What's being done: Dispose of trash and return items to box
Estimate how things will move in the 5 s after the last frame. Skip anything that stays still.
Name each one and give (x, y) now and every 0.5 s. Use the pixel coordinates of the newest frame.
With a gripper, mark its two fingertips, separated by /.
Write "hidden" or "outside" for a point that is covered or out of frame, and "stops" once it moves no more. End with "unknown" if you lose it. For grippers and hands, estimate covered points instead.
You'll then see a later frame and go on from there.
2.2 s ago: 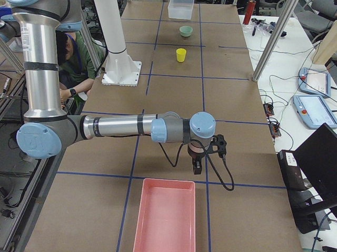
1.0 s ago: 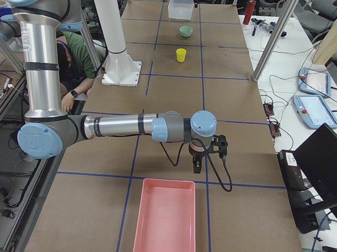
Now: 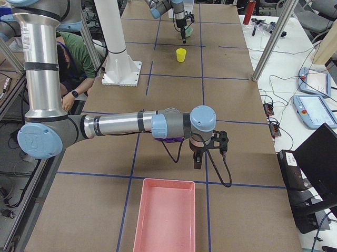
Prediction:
yellow cup: (181, 55) (181, 55) (181, 54) (182, 52) (184, 41) (188, 25) (196, 7) hidden hidden hidden hidden
purple cloth: (170, 133) (170, 133) (170, 133) (170, 133) (170, 133) (170, 133) (170, 133) (170, 133) (171, 131) (172, 129) (177, 123)
robot's left gripper: (184, 40)/(185, 45) (182, 47)/(182, 52) (180, 51)/(180, 55) (181, 53)/(181, 54) (187, 38)/(187, 38) (188, 24)/(188, 24) (196, 7)/(196, 7) outside outside outside outside
robot's right gripper: (197, 147)/(197, 166) (197, 147)/(197, 165) (197, 147)/(197, 165) (197, 146)/(197, 165) (196, 143)/(196, 160) (191, 135)/(189, 150) (181, 129)/(179, 143) (175, 127)/(173, 140) (171, 131)/(171, 136) (172, 120)/(172, 120) (177, 108)/(177, 108)

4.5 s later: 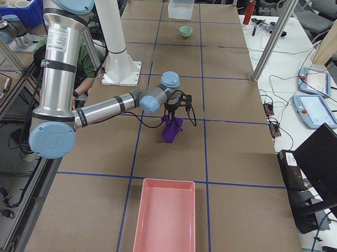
yellow cup: hidden hidden hidden (183, 2) (182, 6) (182, 10) stops
purple cloth: (172, 129) (177, 122) (183, 116) (188, 109) (192, 111) (195, 113) (196, 114) (196, 116) (192, 144) (188, 176) (181, 194)
robot's left gripper: outside outside outside (182, 1)/(182, 2) (182, 10)/(182, 10) (182, 10)/(182, 11) (182, 5)/(180, 9) outside/(178, 3) outside outside (194, 9)/(193, 12)
robot's right gripper: (172, 119)/(172, 120) (177, 107)/(177, 108) (185, 100)/(185, 101) (188, 98)/(188, 99) (192, 100)/(192, 101) (194, 101)/(194, 102) (194, 102)/(194, 103) (194, 104)/(194, 105) (194, 120)/(194, 121) (190, 163)/(190, 164) (180, 187)/(180, 188)

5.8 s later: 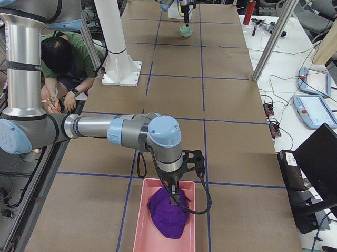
pale green bowl: (186, 31) (185, 31) (185, 31) (184, 30) (182, 27) (184, 22) (187, 12) (190, 4) hidden hidden hidden
robot's left gripper: (188, 25)/(187, 29) (186, 28)/(185, 32) (186, 31)/(186, 31) (183, 31)/(183, 31) (183, 28)/(183, 28) (184, 24)/(184, 24) (187, 16)/(187, 16) (190, 3)/(190, 3) outside outside outside
robot's right gripper: (175, 179)/(176, 202) (178, 170)/(181, 191) (186, 146)/(188, 165) (192, 136)/(193, 153) (191, 142)/(192, 160) (192, 157)/(194, 175) (190, 157)/(193, 176) (191, 154)/(193, 172) (192, 151)/(195, 170) stops

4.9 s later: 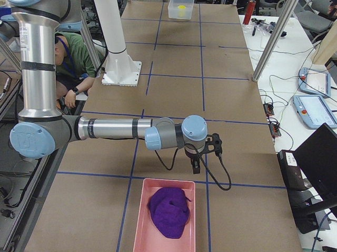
robot's right gripper: (193, 151)/(196, 170) (193, 151)/(196, 170) (193, 152)/(195, 170) (192, 152)/(195, 171) (192, 153)/(194, 172) (191, 154)/(193, 173) (188, 156)/(190, 175) stops

